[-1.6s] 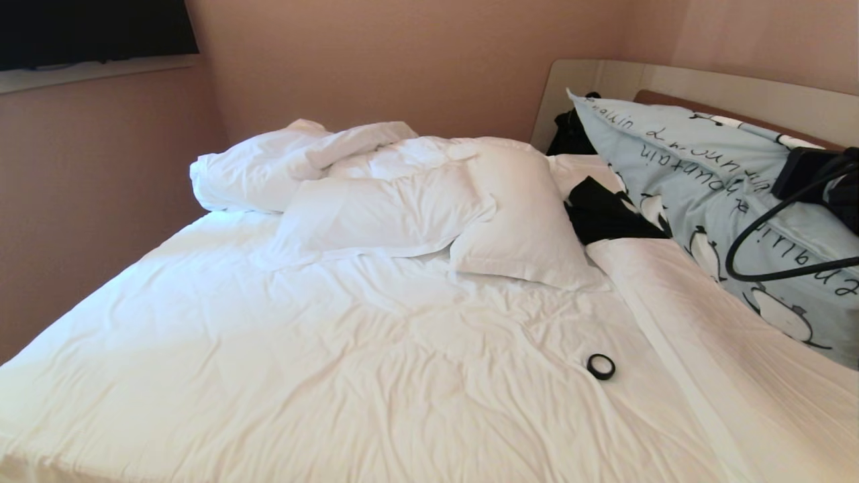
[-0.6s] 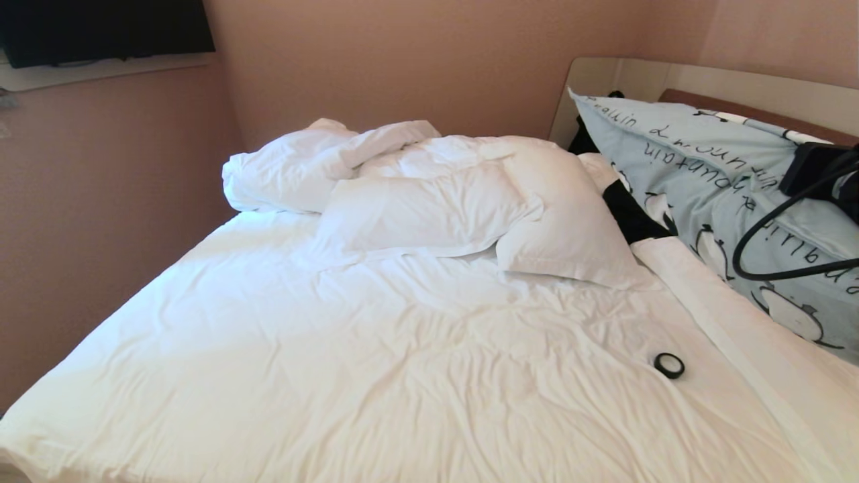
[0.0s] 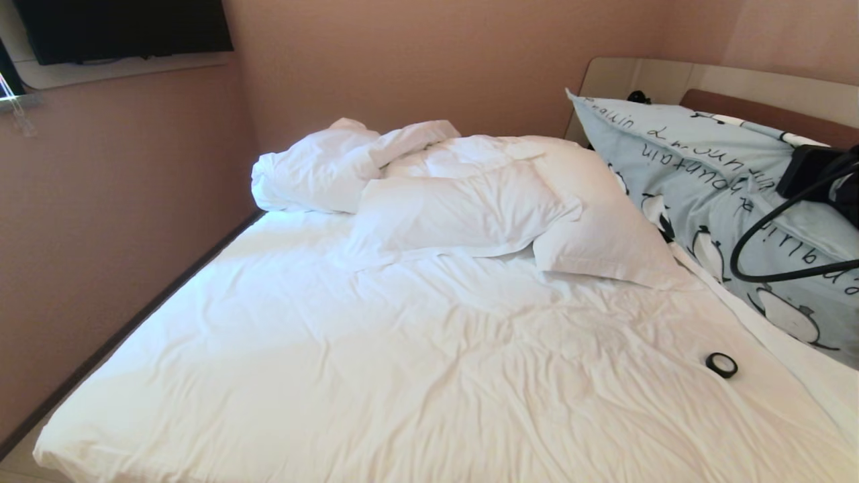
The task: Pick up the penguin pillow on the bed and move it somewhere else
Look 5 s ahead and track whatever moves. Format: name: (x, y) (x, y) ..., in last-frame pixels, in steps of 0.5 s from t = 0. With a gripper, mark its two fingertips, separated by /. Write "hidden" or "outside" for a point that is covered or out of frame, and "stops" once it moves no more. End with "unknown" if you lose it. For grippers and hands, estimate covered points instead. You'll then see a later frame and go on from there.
light blue penguin pillow: (757, 220) (756, 220) (754, 221) (753, 221) (751, 223) (733, 231) (696, 249) (653, 266) (610, 283) (575, 288) (545, 286)
robot's right gripper: (797, 141)/(798, 141) (798, 141)/(798, 141) (796, 142)/(796, 142) (791, 145)/(792, 145) (790, 146)/(790, 146) (763, 153)/(764, 153) (700, 178)/(700, 178) (626, 217)/(627, 217) (593, 231)/(594, 231) (556, 210)/(556, 210) (521, 213)/(522, 213)

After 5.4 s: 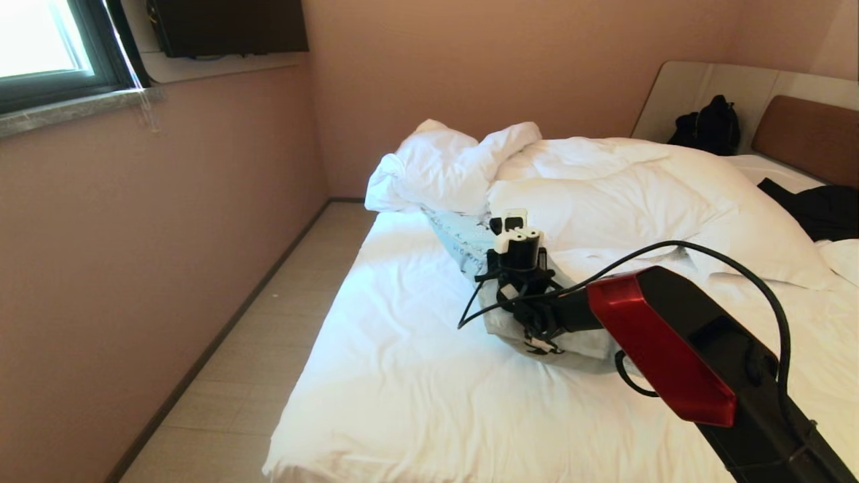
light blue penguin pillow: (521, 284) (513, 330) stops
robot's right gripper: (512, 238)/(512, 238) (500, 241)/(522, 239) (504, 210)/(549, 209) (606, 173)/(612, 173) (744, 161)/(745, 161) outside outside stops

